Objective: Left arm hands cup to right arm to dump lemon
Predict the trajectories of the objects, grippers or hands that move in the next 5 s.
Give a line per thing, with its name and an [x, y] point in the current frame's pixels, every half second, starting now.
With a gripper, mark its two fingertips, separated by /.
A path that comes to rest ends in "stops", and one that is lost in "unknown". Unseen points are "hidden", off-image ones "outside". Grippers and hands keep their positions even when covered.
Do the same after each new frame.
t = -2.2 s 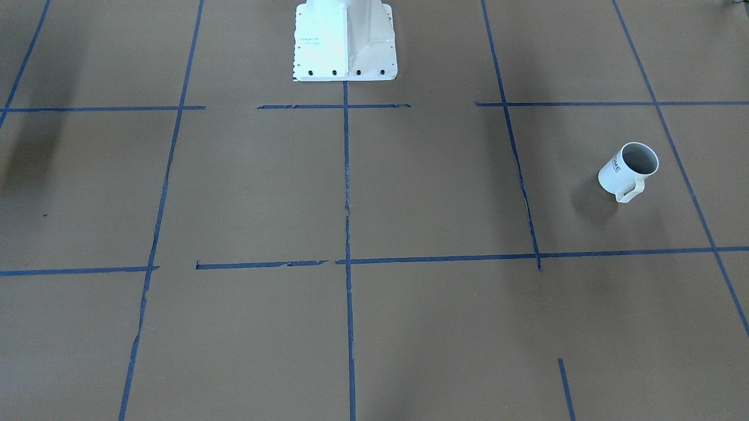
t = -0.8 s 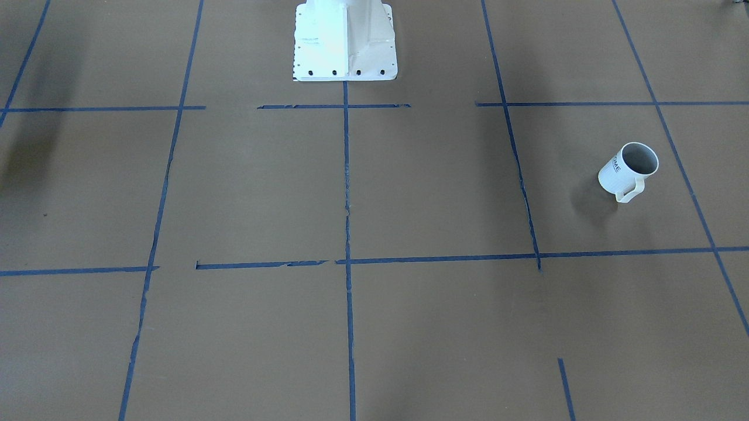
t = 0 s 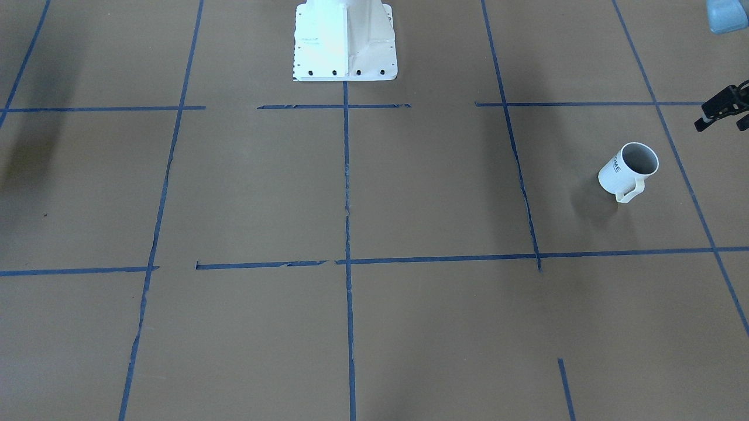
white mug: [628, 172] [628, 172] [628, 172] [610, 179] [577, 187] [476, 183] [407, 184] [375, 190] [347, 190] [327, 173] [317, 158]
yellow lemon: hidden hidden hidden hidden hidden hidden hidden hidden [347, 190] [328, 173] [317, 157]
robot's left gripper: [715, 134]/[678, 134] [681, 155]/[644, 155] [662, 160]/[628, 158] [640, 165]/[633, 164] [605, 181]/[603, 181] [498, 182]/[496, 182] [421, 175]/[419, 176] [395, 177]/[393, 178] [360, 177]/[358, 177] [337, 152]/[335, 153] [326, 135]/[324, 136]
robot's right gripper: outside outside outside outside outside outside [104, 155]/[56, 181] [215, 148]/[169, 171] [301, 122]/[259, 140] [332, 117]/[290, 134] [331, 118]/[287, 134]

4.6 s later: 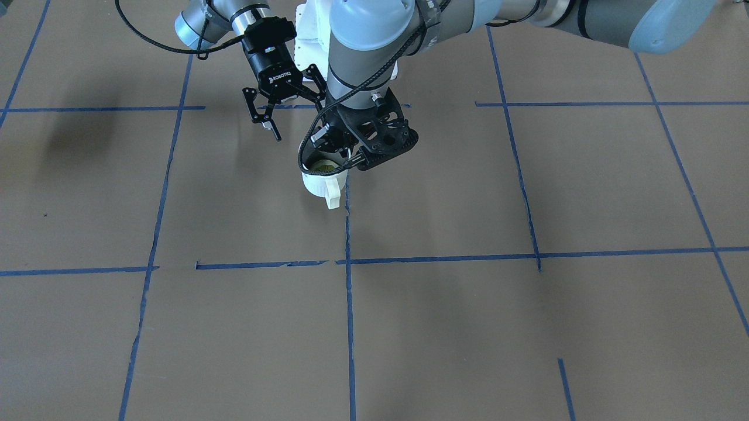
white mug: [324, 171] [315, 155] [306, 140] [301, 131] [301, 130] [282, 132] [217, 137] hidden hidden hidden hidden
yellow lemon: [325, 171] [316, 154] [307, 138] [302, 129] [302, 130] [301, 132] hidden hidden hidden hidden hidden
robot's left gripper: [335, 149]/[333, 150] [325, 133]/[323, 134] [318, 123]/[316, 124] [315, 118]/[313, 118] [322, 113]/[313, 117] [347, 88]/[304, 99] [369, 95]/[322, 107] [396, 118]/[352, 133] [404, 124]/[361, 140] stops
robot's right gripper: [332, 117]/[290, 134] [331, 118]/[287, 134] [330, 123]/[287, 137] [328, 126]/[287, 140] [326, 129]/[287, 142] [323, 133]/[285, 145] [266, 139]/[225, 149] [142, 148]/[98, 158] [20, 147]/outside outside outside

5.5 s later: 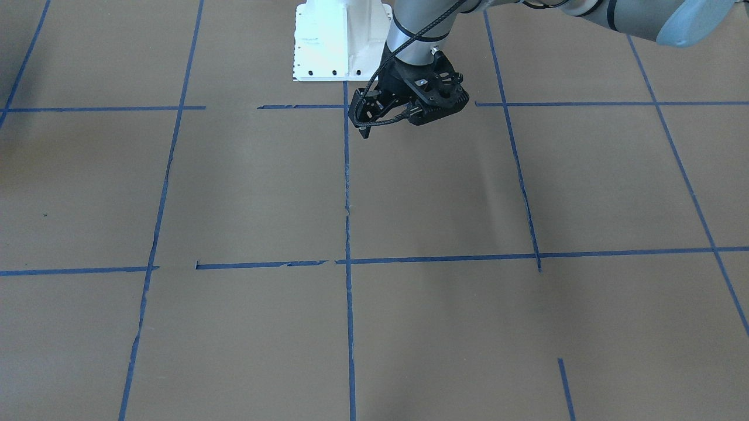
white mug: hidden hidden hidden hidden hidden hidden hidden hidden hidden [103, 185] [209, 169]
robot's left gripper: [403, 124]/[360, 140] [403, 124]/[360, 140] [402, 123]/[359, 138] [402, 123]/[359, 138] [403, 123]/[360, 137] [404, 122]/[360, 137] [404, 121]/[360, 136] [403, 118]/[359, 132] [403, 117]/[359, 131] [403, 117]/[359, 130] [397, 113]/[352, 126]
robot's right gripper: outside outside outside outside outside outside outside outside outside/[12, 177] [142, 185]/[139, 192] [288, 163]/[254, 172]

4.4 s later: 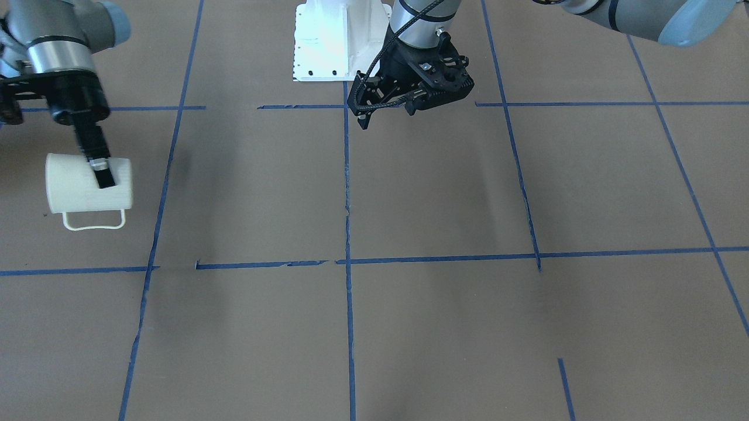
white mug: [89, 187] [195, 171] [295, 156] [302, 157] [308, 157] [312, 158] [314, 157] [314, 156] [313, 156] [313, 140] [316, 124]
robot's left gripper: [403, 117]/[359, 130] [398, 114]/[353, 127] [382, 116]/[337, 131] [354, 135]/[309, 157] [348, 134]/[308, 153] [346, 132]/[310, 150] [341, 135]/[314, 148] [328, 141]/[326, 143] [326, 139]/[325, 139] [322, 127]/[321, 127] [341, 111]/[339, 112]
robot's right gripper: [118, 187]/[121, 193] [278, 164]/[245, 175] [325, 158]/[287, 166] [336, 158]/[298, 164] [337, 159]/[298, 165] [338, 160]/[298, 166] [341, 158]/[301, 165] [340, 159]/[300, 166] [342, 155]/[298, 164] [339, 160]/[296, 168] [341, 162]/[298, 172]

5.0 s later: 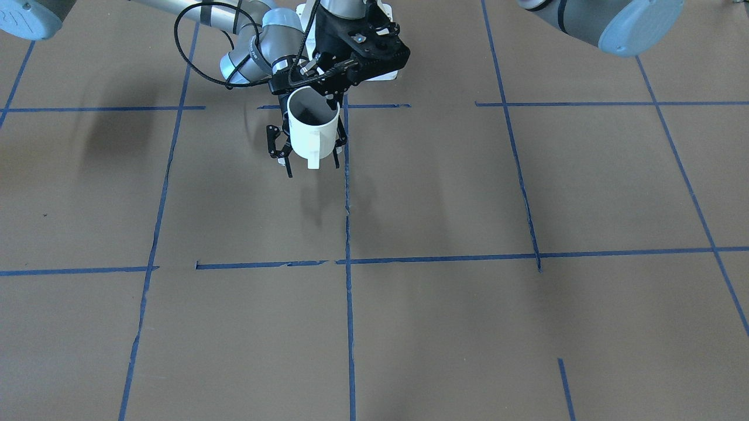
white mug: [314, 124] [407, 137] [521, 152] [601, 159] [631, 161] [625, 171] [619, 180] stops
robot's left gripper: [339, 111]/[338, 112] [437, 122]/[435, 122] [558, 148]/[556, 148] [647, 146]/[645, 146] [655, 154]/[653, 154] [650, 168]/[649, 168] [638, 172]/[635, 172] [649, 164]/[621, 171] [691, 159]/[656, 162] outside/[737, 143] outside
robot's right gripper: [341, 162]/[298, 172] [335, 173]/[291, 186] [295, 194]/[250, 209] [204, 202]/[158, 218] [140, 189]/[94, 205] [137, 186]/[91, 202] [138, 184]/[93, 200] [137, 181]/[91, 197] [63, 172]/[16, 185] outside outside

